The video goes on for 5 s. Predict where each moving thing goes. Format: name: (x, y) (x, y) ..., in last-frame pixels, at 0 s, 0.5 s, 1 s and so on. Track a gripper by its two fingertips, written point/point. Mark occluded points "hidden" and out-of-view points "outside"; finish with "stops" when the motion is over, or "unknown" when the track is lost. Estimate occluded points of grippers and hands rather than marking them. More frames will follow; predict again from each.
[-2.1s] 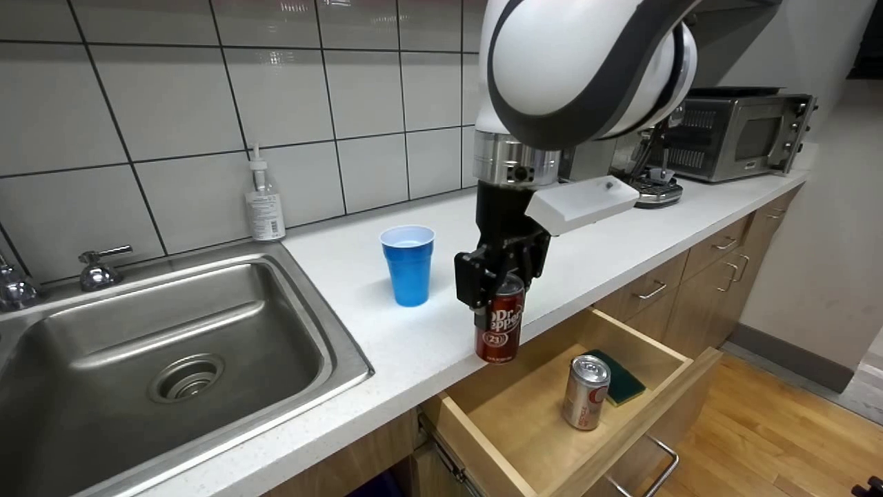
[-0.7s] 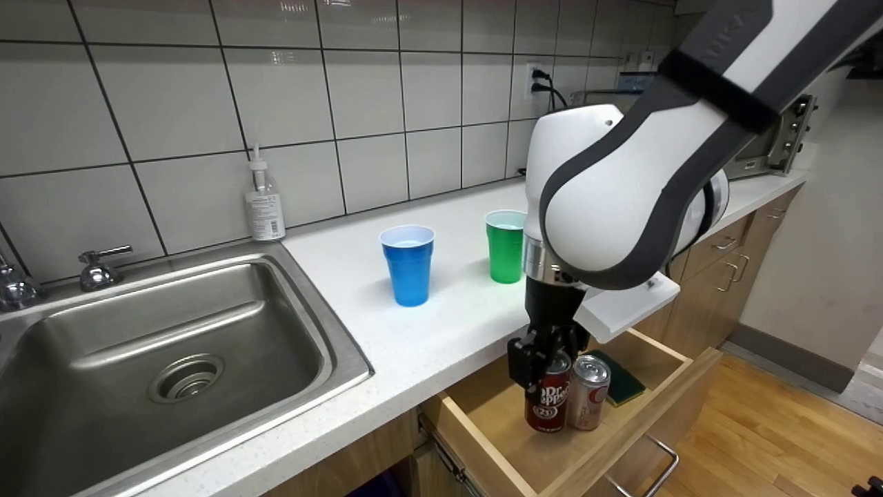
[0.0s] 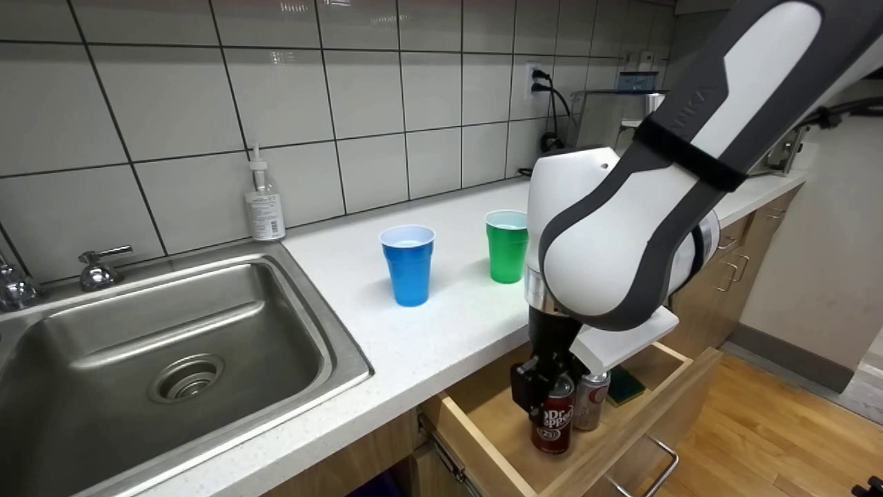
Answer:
gripper: (564, 401)/(538, 422) (569, 411)/(539, 429) (568, 410)/(537, 427) (560, 409)/(529, 425) (556, 409)/(525, 426) (560, 408)/(529, 425) (563, 413)/(532, 430) (560, 395)/(515, 423) (553, 362)/(508, 390) (564, 331)/(520, 359) (607, 328)/(564, 356)

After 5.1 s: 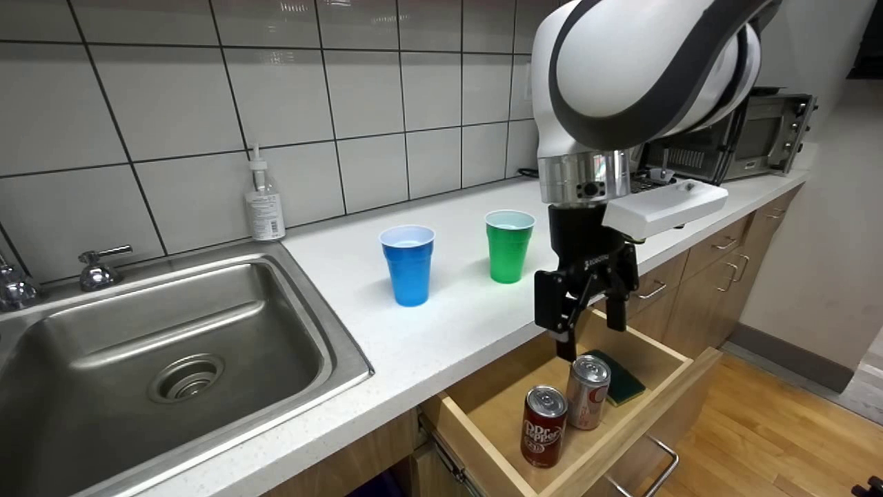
Dr Pepper can: (542, 427) (542, 427) (542, 427) (542, 427) (542, 427) (542, 427) (542, 427) (542, 426) (541, 424) (532, 416) (522, 407)
silver soda can: (586, 392) (586, 392) (586, 392) (586, 392) (586, 392) (586, 392) (586, 392) (586, 392) (584, 391) (575, 384) (564, 376)
green sponge: (613, 377) (613, 377) (613, 377) (613, 377) (613, 377) (613, 377) (613, 377) (612, 377) (610, 376) (601, 370) (591, 362)
wooden drawer: (568, 416) (568, 416) (568, 416) (568, 416) (568, 416) (568, 416) (568, 416) (568, 415) (566, 413) (557, 408) (546, 401)
gripper: (613, 329)/(570, 357) (621, 331)/(579, 360) (624, 337)/(582, 366) (657, 363)/(617, 398) (699, 397)/(662, 439) (697, 416)/(663, 461) (679, 430)/(648, 475) (681, 449)/outside (655, 439)/(625, 484) (643, 425)/(609, 465) (639, 403)/(602, 440)

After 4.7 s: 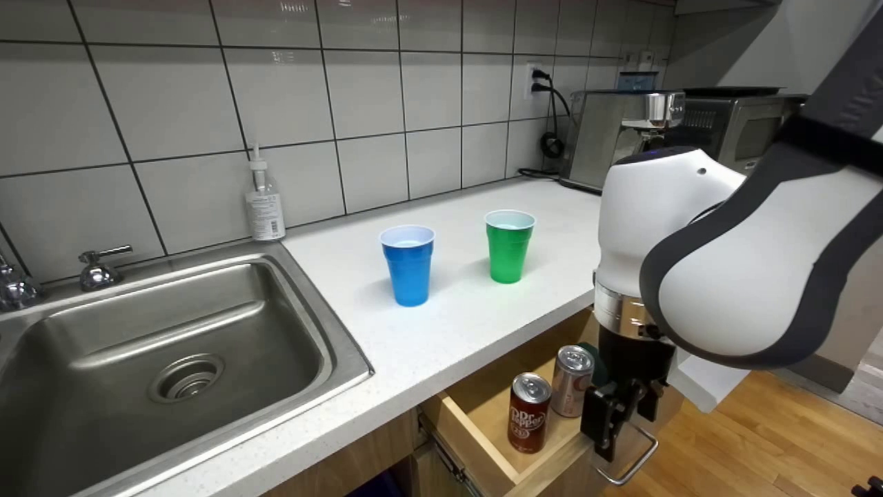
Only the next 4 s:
Dr Pepper can: (528, 413) (515, 401) (504, 391) (493, 380) (484, 373) (478, 368) stops
silver soda can: (571, 381) (558, 372) (547, 363) (535, 354) (526, 347) hidden hidden (519, 342) (519, 342)
green sponge: (597, 367) (584, 358) (573, 350) hidden hidden hidden hidden hidden hidden
wooden drawer: (553, 406) (540, 397) (527, 389) (517, 382) (506, 376) (500, 370) stops
gripper: (642, 416)/(606, 455) (634, 395)/(596, 430) (619, 386)/(580, 418) (604, 376)/(565, 405) (587, 365)/(549, 392) (577, 357)/(539, 382) (579, 360)/(538, 381) (601, 342)/(559, 362) (639, 323)/(599, 345)

